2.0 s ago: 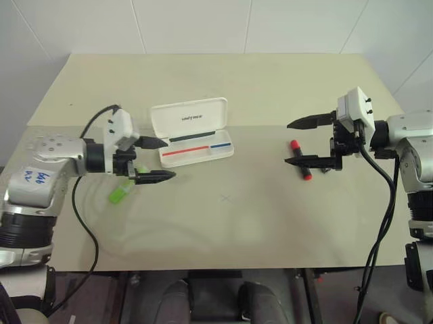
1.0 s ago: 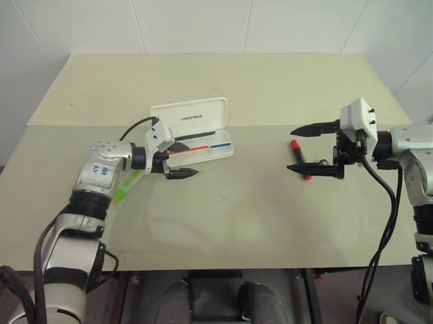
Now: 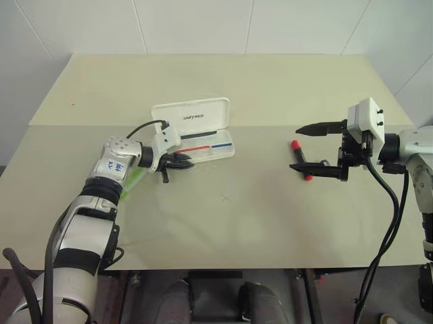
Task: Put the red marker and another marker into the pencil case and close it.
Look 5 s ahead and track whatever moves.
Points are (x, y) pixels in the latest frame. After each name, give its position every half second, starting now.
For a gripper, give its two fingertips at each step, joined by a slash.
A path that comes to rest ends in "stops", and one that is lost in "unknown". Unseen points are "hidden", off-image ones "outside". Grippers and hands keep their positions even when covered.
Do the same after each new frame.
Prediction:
white pencil case: (192, 132) (207, 147) (227, 171) (229, 177) stops
red and black marker: (301, 160) (301, 160) (301, 160) (301, 160) (301, 160) (301, 160) (301, 160) (301, 160) (302, 160) (300, 145) (278, 102)
left gripper: (192, 158)/(195, 165) (202, 175)/(205, 180) (220, 200)/(221, 205) (224, 204)/(225, 210) (225, 205)/(225, 230) (219, 191)/(221, 226) (202, 147)/(212, 184) (220, 125)/(234, 163) (232, 138)/(243, 176) (226, 137)/(237, 175) (208, 137)/(218, 175)
right gripper: (295, 132)/(289, 166) (290, 134)/(286, 169) (281, 146)/(281, 182) (281, 166)/(281, 200) (281, 166)/(281, 199) (288, 160)/(285, 191) (311, 144)/(295, 165) (311, 145)/(293, 163) (306, 152)/(292, 161) (296, 139)/(292, 146) (274, 97)/(270, 107)

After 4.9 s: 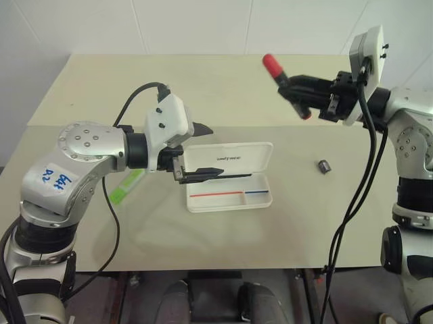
red and black marker: (287, 86) (245, 165) (229, 184) (225, 188) (225, 184) (225, 180) stops
green highlighter: (129, 185) (129, 185) (129, 185) (129, 185) (129, 185) (129, 185) (130, 185) (131, 184) (137, 177) (147, 163) (183, 177)
left gripper: (214, 132)/(225, 171) (184, 157)/(192, 194) (184, 160)/(193, 198) (185, 159)/(194, 198) (148, 160)/(162, 192) (112, 160)/(130, 186) (115, 168)/(133, 188) (129, 171)/(142, 186) (140, 168)/(150, 180) (153, 152)/(160, 168) (189, 167)/(194, 183)
right gripper: (283, 80)/(277, 90) (239, 162)/(242, 173) (224, 178)/(225, 188) (218, 176)/(222, 194) (229, 146)/(230, 172) (240, 116)/(239, 150) (235, 128)/(237, 165) (233, 132)/(236, 171) (235, 136)/(238, 175) (242, 142)/(245, 181) (252, 151)/(255, 189)

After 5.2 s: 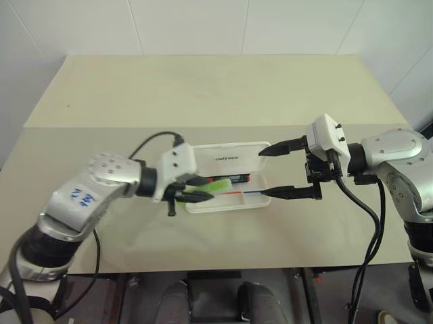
green highlighter: (204, 190) (215, 194) (216, 196) (216, 199) stops
small grey pencil sharpener: hidden hidden hidden hidden hidden (324, 166) (324, 166) (319, 156) (296, 138) (273, 164) (261, 182)
left gripper: (209, 181)/(214, 196) (220, 186)/(224, 200) (220, 189)/(223, 203) (219, 178)/(226, 197) (216, 156)/(230, 183) (217, 139)/(236, 170) (219, 139)/(239, 171) (217, 139)/(236, 171) (212, 136)/(231, 168) (209, 140)/(228, 172) (208, 148)/(226, 181)
right gripper: (258, 155)/(260, 192) (258, 155)/(259, 192) (258, 156)/(258, 193) (277, 153)/(272, 185) (311, 149)/(296, 172) (332, 146)/(312, 161) (327, 157)/(315, 165) (316, 151)/(312, 155) (291, 134)/(288, 140) (267, 160)/(266, 167) (255, 178)/(255, 186)

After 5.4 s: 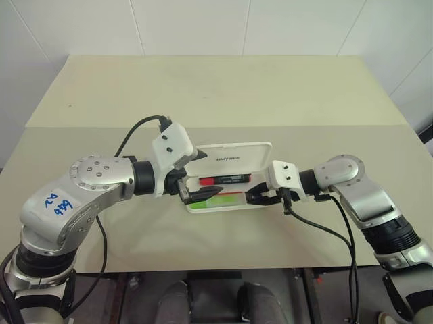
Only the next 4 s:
white pencil case: (229, 177) (229, 177) (229, 177) (229, 177) (230, 181) (230, 187) (229, 192) stops
left gripper: (208, 155)/(224, 188) (208, 148)/(224, 182) (162, 82)/(183, 106) (184, 108)/(189, 115) (194, 138)/(195, 141) (199, 164)/(200, 167) (204, 190)/(205, 192) (175, 180)/(176, 183) (146, 171)/(147, 173)
right gripper: (246, 192)/(246, 201) (248, 181)/(253, 214) (274, 123)/(278, 160) (279, 119)/(269, 149) (279, 118)/(267, 149) (282, 117)/(271, 149) (285, 116)/(273, 148) (291, 124)/(280, 154) (298, 131)/(287, 159)

